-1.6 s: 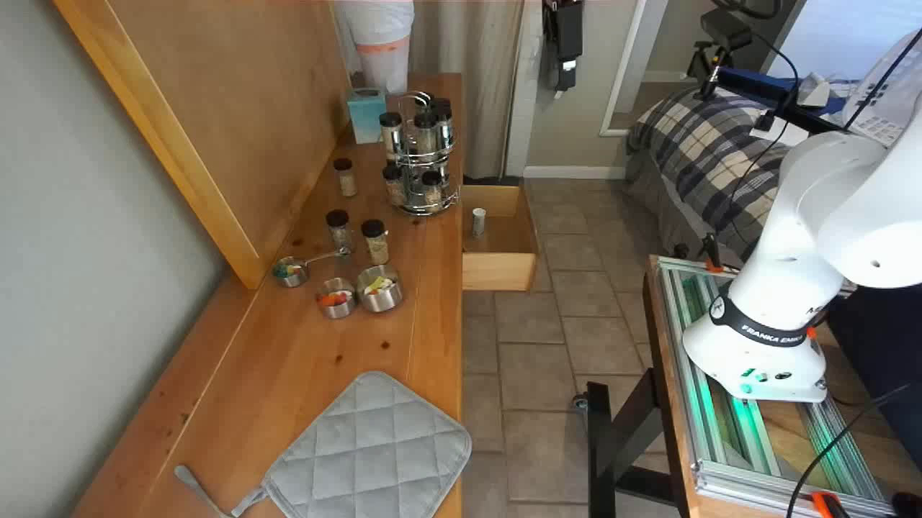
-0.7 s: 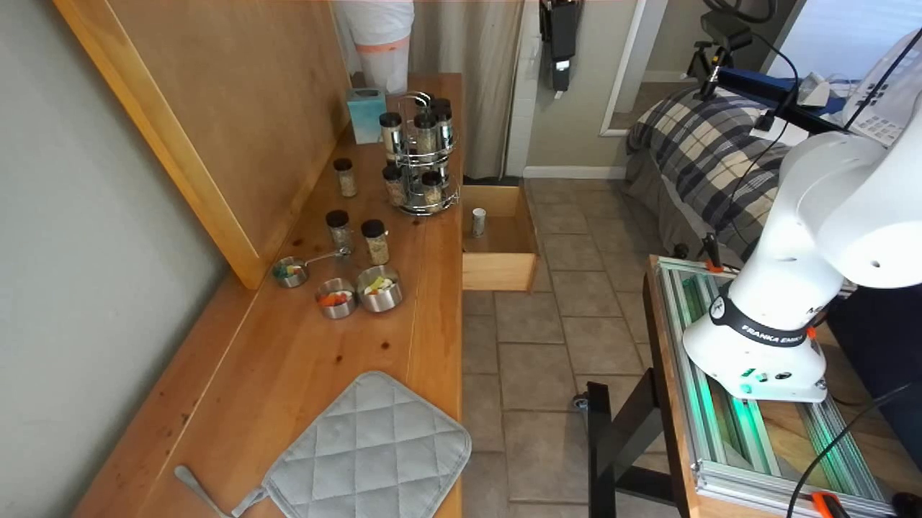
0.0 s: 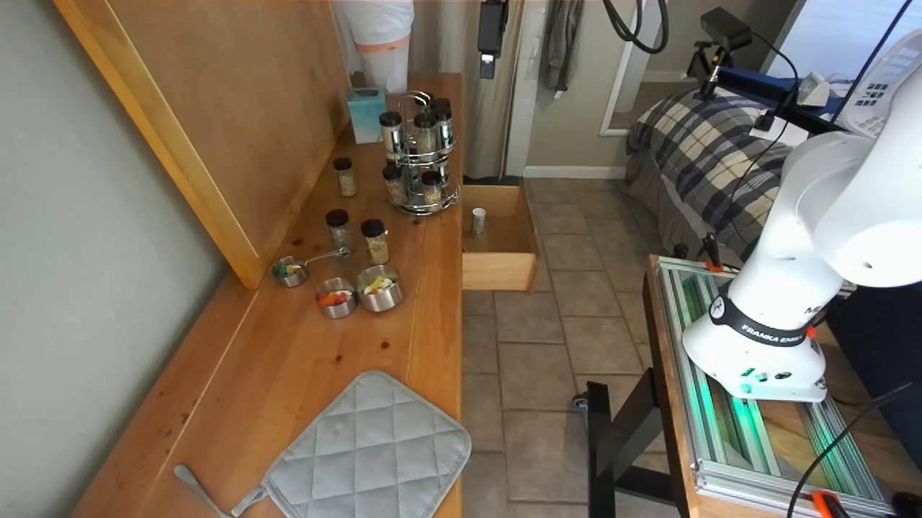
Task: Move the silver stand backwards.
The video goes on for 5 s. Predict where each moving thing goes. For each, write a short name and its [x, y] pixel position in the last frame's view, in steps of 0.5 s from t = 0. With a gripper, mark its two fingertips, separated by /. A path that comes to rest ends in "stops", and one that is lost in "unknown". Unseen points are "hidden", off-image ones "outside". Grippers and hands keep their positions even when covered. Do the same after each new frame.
gripper: [495, 57]/[488, 76] [465, 75]/[453, 92] [446, 74]/[432, 92] [429, 84]/[413, 102] [417, 96]/[403, 111] [418, 94]/[403, 110] [418, 102]/[407, 113] [419, 103]/[412, 109] stops

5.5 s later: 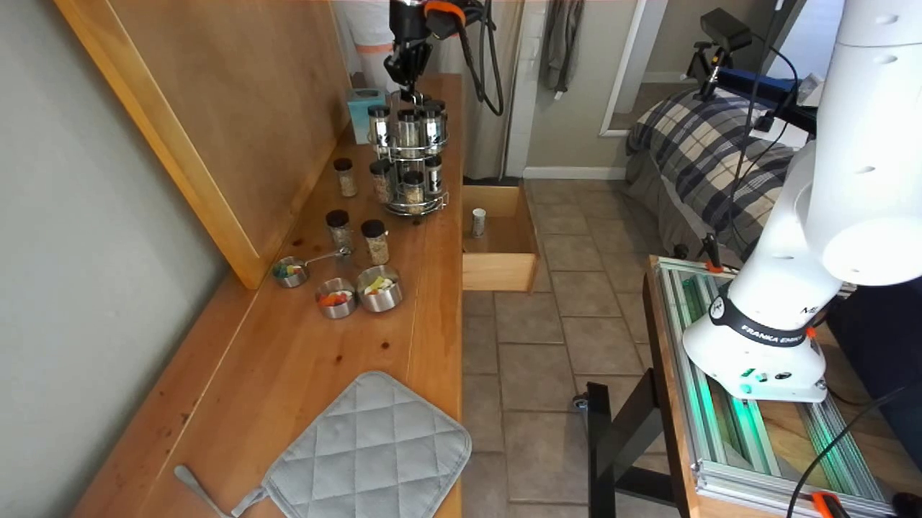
silver spice rack stand: [411, 154] [398, 143] [385, 138] [374, 133] [373, 134] [373, 137] [370, 137] stops
spice jar with black lid: [346, 177] [346, 177] [346, 177] [338, 173] [336, 172] [334, 171] [331, 171] stops
gripper: [409, 97]/[407, 98] [397, 83]/[395, 84] [381, 78]/[380, 79] [370, 72]/[368, 74] [369, 71]/[368, 73] [368, 78]/[367, 79] [365, 80]/[363, 81] [360, 81]/[359, 82] [355, 46]/[343, 58] [393, 43]/[368, 68] [412, 33]/[389, 54]

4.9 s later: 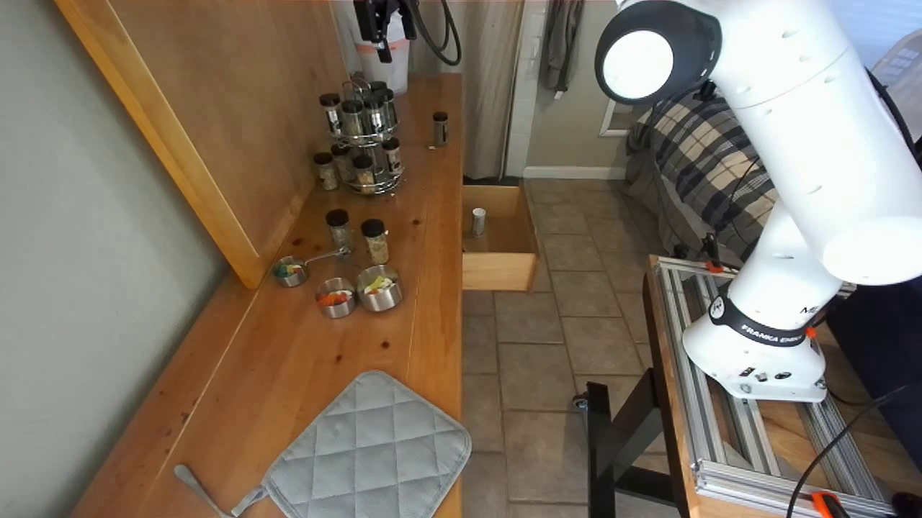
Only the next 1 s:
gripper: [413, 37]/[389, 60] outside/[391, 2] outside

